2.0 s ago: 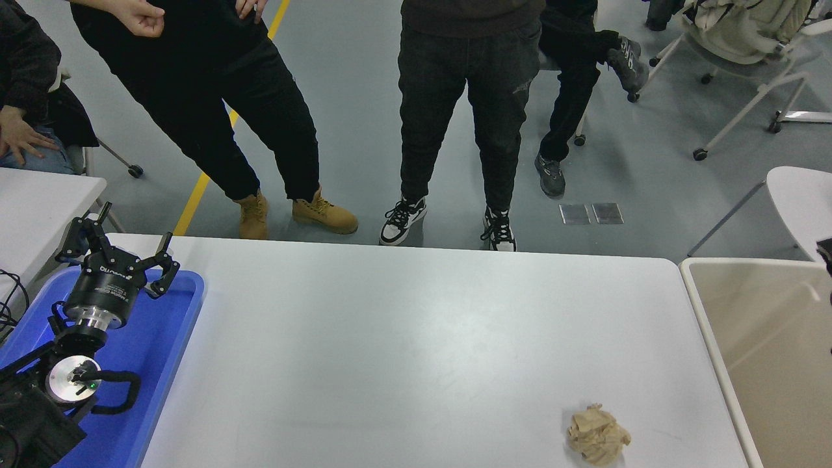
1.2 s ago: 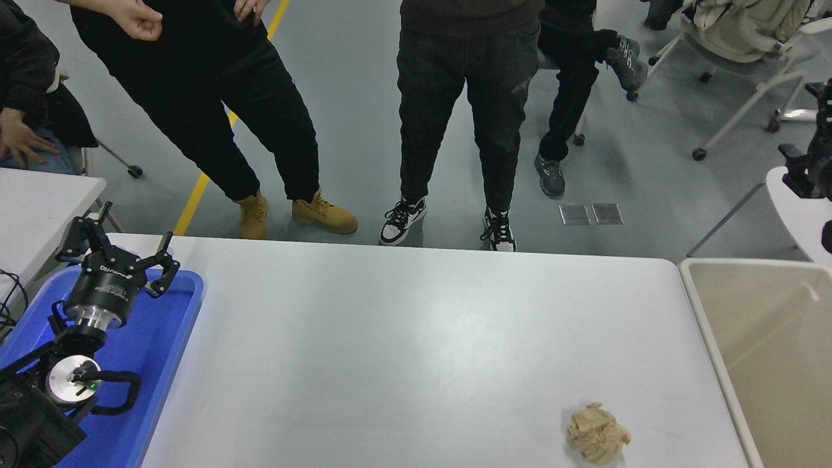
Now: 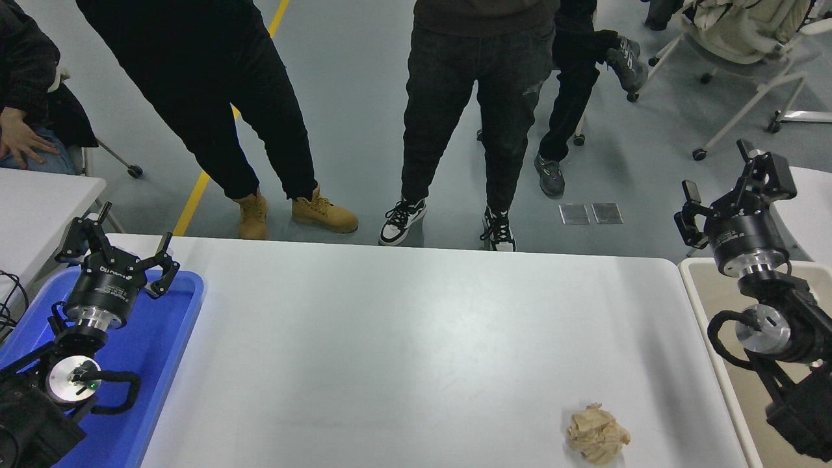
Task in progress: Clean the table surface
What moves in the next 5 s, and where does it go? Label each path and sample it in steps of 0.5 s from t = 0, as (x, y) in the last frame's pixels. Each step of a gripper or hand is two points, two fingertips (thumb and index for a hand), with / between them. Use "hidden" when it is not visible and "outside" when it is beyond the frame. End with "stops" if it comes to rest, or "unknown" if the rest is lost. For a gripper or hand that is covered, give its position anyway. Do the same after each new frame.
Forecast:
left hand of person in tan boots: outside outside outside outside (156, 85)/(152, 96) (137, 68)/(138, 78) (234, 87)/(228, 95) (219, 25)/(213, 33) outside outside outside
right hand of person in tan boots: outside outside outside (311, 67)/(322, 80) (322, 71)/(332, 77) (259, 80)/(268, 90) outside outside outside outside outside
robot's right gripper: (751, 128)/(697, 166) (733, 173)/(681, 206) (730, 179)/(686, 216) (683, 181)/(669, 224) (638, 232)/(667, 255) (632, 343)/(670, 334) (588, 418)/(614, 385) (587, 439)/(612, 405) (591, 456)/(617, 424) (582, 454)/(604, 428) (577, 442)/(577, 442)

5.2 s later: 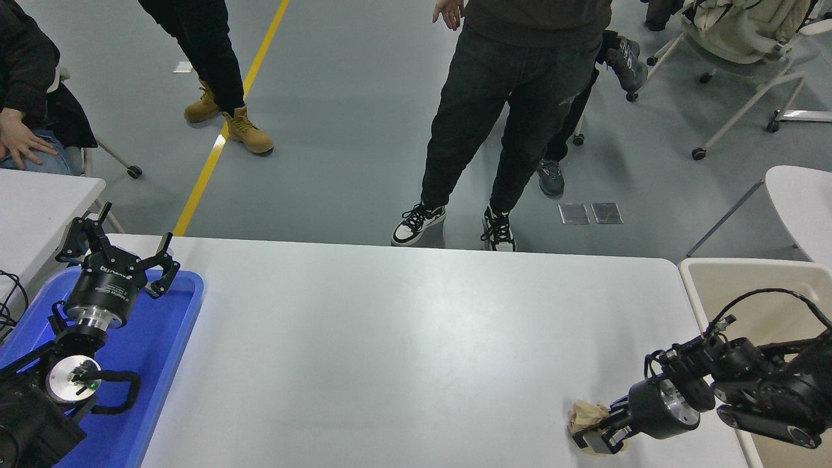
crumpled brown paper ball: (595, 426) (579, 373) (591, 324) (610, 276) (658, 230) (719, 208) (781, 227) (817, 252) (831, 263) hidden hidden
left hand of person in tan boots: outside outside outside (257, 20)/(266, 35) (254, 64)/(252, 83) (243, 94)/(235, 112) (263, 84)/(260, 99) (280, 91)/(279, 106) (256, 109)/(252, 123) outside outside
right hand of person in tan boots: outside outside outside (356, 3)/(365, 14) (369, 35)/(376, 45) (376, 53)/(381, 62) (368, 51)/(372, 59) (361, 51)/(365, 59) (364, 51)/(367, 59) (366, 53)/(369, 60) (363, 63)/(369, 73)
robot's right gripper: (578, 443)/(578, 443) (558, 387)/(558, 387) (551, 342)/(551, 342) (580, 289)/(580, 289) (624, 224)/(624, 224) (708, 184)/(708, 184) (775, 211)/(775, 211) (826, 240)/(826, 240) outside outside outside

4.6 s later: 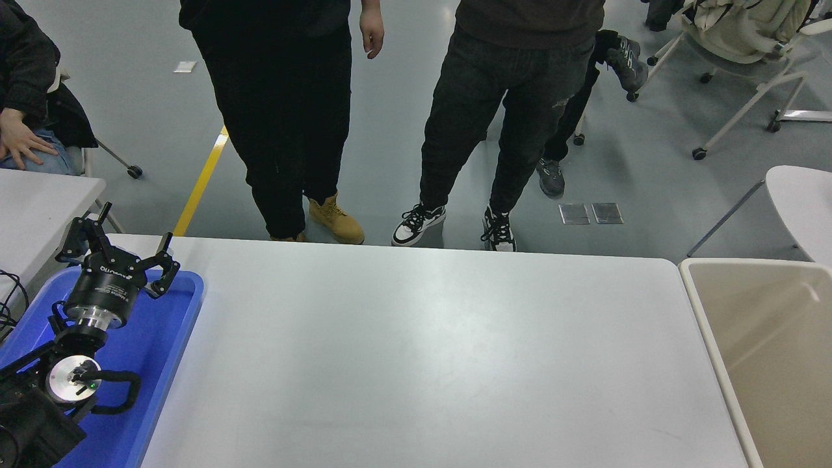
left hand of person in tan boots: outside outside outside (174, 51)/(169, 61) (186, 43)/(185, 55) (224, 64)/(224, 77) (222, 90)/(220, 104) (259, 90)/(262, 106) (221, 126)/(224, 138) (244, 113)/(241, 122) (250, 99)/(257, 107)
right hand of person in tan boots: (365, 49)/(369, 57) (362, 67)/(368, 76) (325, 73)/(336, 83) (267, 52)/(286, 62) (258, 41)/(274, 48) (280, 53)/(288, 58) (344, 67)/(349, 74) (295, 39)/(295, 55) outside outside outside
hand of seated person: (57, 152)/(43, 162) (57, 152)/(43, 162) (57, 152)/(43, 162) (57, 152)/(42, 162) (49, 157)/(38, 166) (53, 166)/(45, 172) (102, 171)/(102, 178) (121, 166)/(145, 180) (130, 174)/(153, 190) (124, 171)/(146, 187) (100, 165)/(117, 183)
robot's right gripper: outside (831, 323)/(831, 323) (799, 364)/(799, 364) (822, 351)/(784, 389) (808, 339)/(781, 384) outside/(819, 333) outside/(828, 223) outside/(794, 136) (799, 56)/(742, 110) (749, 101)/(695, 146) (746, 107)/(692, 150)

